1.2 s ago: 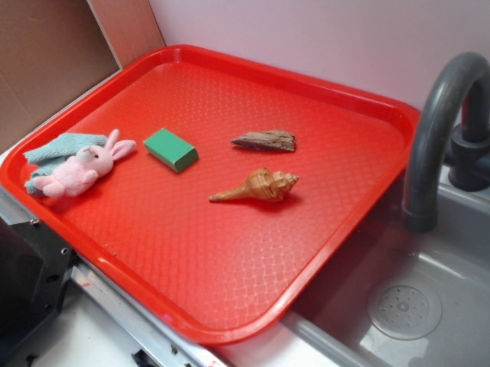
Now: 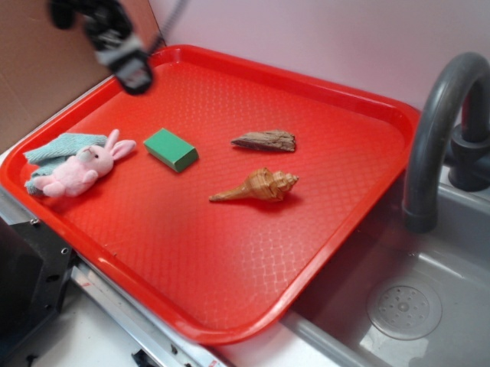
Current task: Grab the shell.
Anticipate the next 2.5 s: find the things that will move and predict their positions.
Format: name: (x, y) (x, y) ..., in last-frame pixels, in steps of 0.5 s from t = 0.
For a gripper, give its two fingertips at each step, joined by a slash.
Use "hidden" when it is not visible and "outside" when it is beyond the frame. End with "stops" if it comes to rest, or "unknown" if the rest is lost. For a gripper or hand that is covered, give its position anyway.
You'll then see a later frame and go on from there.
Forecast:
tan spiral seashell: (260, 187) (260, 187) (260, 187) (259, 187) (254, 187) (188, 98)
robot's right gripper: (136, 57)/(151, 92) (233, 107)/(242, 147) (263, 154)/(269, 199) (274, 176)/(279, 221) (273, 185)/(276, 216) (213, 91)/(229, 111)

